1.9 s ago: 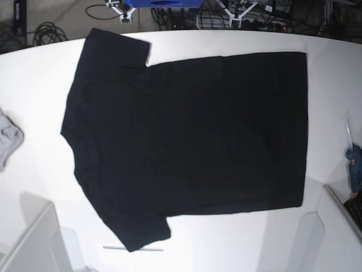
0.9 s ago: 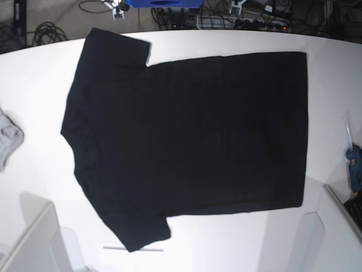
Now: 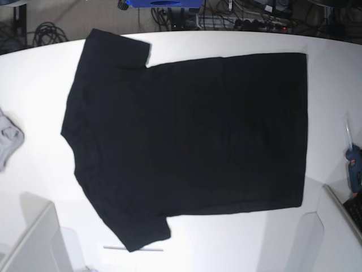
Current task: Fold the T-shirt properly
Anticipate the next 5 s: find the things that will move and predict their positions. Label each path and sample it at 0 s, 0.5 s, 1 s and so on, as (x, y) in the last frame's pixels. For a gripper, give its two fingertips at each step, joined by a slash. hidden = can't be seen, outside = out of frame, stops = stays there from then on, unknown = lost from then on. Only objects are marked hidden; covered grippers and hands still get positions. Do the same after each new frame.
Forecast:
black T-shirt: (182, 137) (182, 137) (182, 137) (182, 137) (182, 137) (182, 137) (182, 137) (182, 137) (181, 136) (181, 134) (181, 130)
robot's left gripper: outside (285, 18)/(285, 18) (303, 47)/(303, 47) (325, 53)/(311, 53) (320, 60)/(307, 61) (331, 59)/(318, 61) (325, 61)/(312, 63) (314, 59)/(301, 61) (303, 63)/(291, 66) (295, 62)/(295, 62) (298, 56)/(298, 56)
robot's right gripper: outside (60, 20)/(60, 20) (74, 64)/(74, 64) (66, 71)/(49, 66) (71, 70)/(55, 65) (81, 73)/(66, 69) (92, 72)/(80, 70) (88, 69)/(88, 68) (88, 69)/(88, 68) (88, 68)/(88, 68) (83, 61)/(83, 61)

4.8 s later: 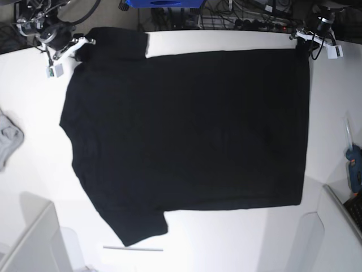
black T-shirt: (181, 132) (182, 126) (182, 125) (182, 126) (182, 128) (182, 136) (184, 148) (185, 152) (186, 155) stops
robot's left gripper: (299, 59)/(298, 59) (298, 52)/(298, 52) (297, 51)/(297, 51) (296, 64)/(296, 64) (298, 76)/(298, 76) (308, 85)/(307, 85) (313, 98)/(312, 98) (316, 107)/(316, 107) (315, 117)/(315, 117) (318, 122)/(318, 122) (318, 128)/(318, 129)
robot's right gripper: (84, 63)/(83, 63) (84, 54)/(83, 54) (83, 57)/(82, 57) (80, 71)/(80, 71) (80, 84)/(80, 84) (79, 104)/(78, 104) (76, 117)/(76, 116) (84, 129)/(84, 129) (93, 140)/(92, 140) (96, 147)/(95, 147) (95, 148)/(94, 148)

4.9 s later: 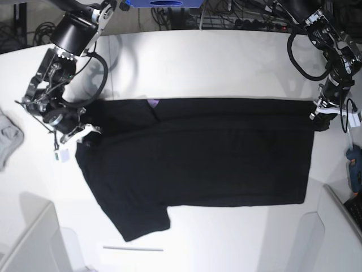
black T-shirt: (187, 156) (187, 156) (187, 156) (187, 156) (187, 156) (187, 156) (187, 156) (187, 156) (188, 154) (188, 142) (186, 123)
robot's left gripper: (319, 129)/(319, 130) (319, 127)/(319, 127) (332, 127)/(317, 138) (337, 88)/(324, 101) (329, 84)/(318, 98) (323, 98)/(311, 111) (309, 109)/(305, 113) (306, 110)/(305, 111) (306, 105)/(305, 106) (308, 93)/(307, 94) (310, 75)/(309, 76)
robot's right gripper: (94, 148)/(94, 148) (96, 149)/(93, 148) (78, 148)/(70, 144) (70, 121)/(60, 110) (79, 115)/(70, 105) (80, 117)/(72, 106) (80, 117)/(72, 106) (79, 117)/(77, 114) (78, 114)/(77, 113) (73, 104)/(72, 103) (66, 84)/(65, 83)

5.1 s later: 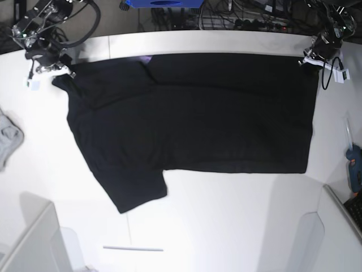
black T-shirt: (186, 119) (187, 109) (187, 101) stops
robot's left gripper: (310, 73)/(309, 74) (310, 60)/(308, 61) (310, 53)/(309, 54) (310, 53)/(309, 54) (341, 52)/(323, 62) (351, 70)/(342, 75) (338, 92)/(338, 92) (340, 92)/(339, 93) (340, 92)/(339, 92) (339, 94)/(339, 94) (347, 100)/(334, 104)
robot's right gripper: (64, 81)/(63, 81) (66, 71)/(65, 70) (67, 62)/(66, 62) (67, 63)/(66, 62) (52, 67)/(45, 59) (45, 88)/(37, 80) (76, 154)/(66, 149) (97, 178)/(87, 174) (108, 185)/(95, 180) (103, 180)/(89, 177) (109, 178)/(100, 176)

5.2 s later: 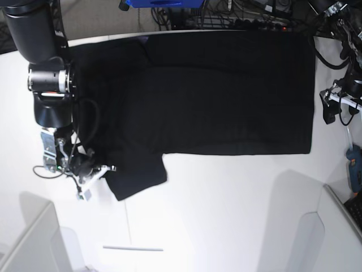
black T-shirt: (185, 100) (185, 100) (185, 100) (185, 100) (185, 100) (185, 100) (184, 100) (184, 97) (184, 93) (183, 86) (183, 79)
robot's left gripper: (350, 113)/(328, 120) (343, 141)/(323, 149) (324, 153)/(303, 160) (316, 154)/(295, 160) (305, 157)/(295, 159) (300, 156)/(300, 156) (311, 156)/(310, 156) (313, 149)/(312, 149) (314, 136)/(313, 136) (319, 126)/(318, 126) (317, 118)/(316, 118)
robot's right gripper: (104, 176)/(104, 176) (105, 175)/(105, 175) (107, 176)/(107, 176) (107, 176)/(107, 176) (107, 176)/(107, 176) (108, 177)/(108, 177) (95, 180)/(94, 180) (95, 173)/(95, 173) (89, 162)/(89, 162) (88, 152)/(88, 152) (75, 140)/(75, 140)

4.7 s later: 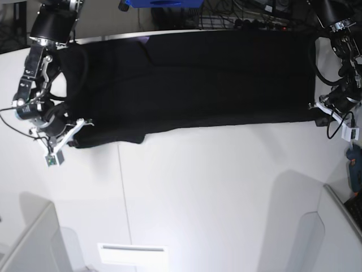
black T-shirt: (183, 82) (183, 78) (182, 75) (181, 73) (181, 71) (181, 70) (182, 70) (182, 70) (182, 70) (182, 70) (182, 73)
robot's left gripper: (318, 125)/(317, 125) (316, 111)/(315, 111) (312, 104)/(311, 104) (310, 95)/(309, 95) (310, 95)/(309, 95) (308, 90)/(308, 90) (308, 83)/(307, 83) (308, 81)/(307, 81) (332, 83)/(310, 81) (303, 79)/(303, 79) (295, 78)/(295, 78)
robot's right gripper: (77, 148)/(77, 148) (72, 132)/(71, 132) (72, 117)/(72, 117) (72, 109)/(71, 109) (62, 96)/(62, 96) (64, 82)/(64, 82) (69, 77)/(69, 77) (70, 77)/(67, 76) (61, 77)/(49, 75) (78, 84)/(78, 84) (79, 83)/(79, 83)

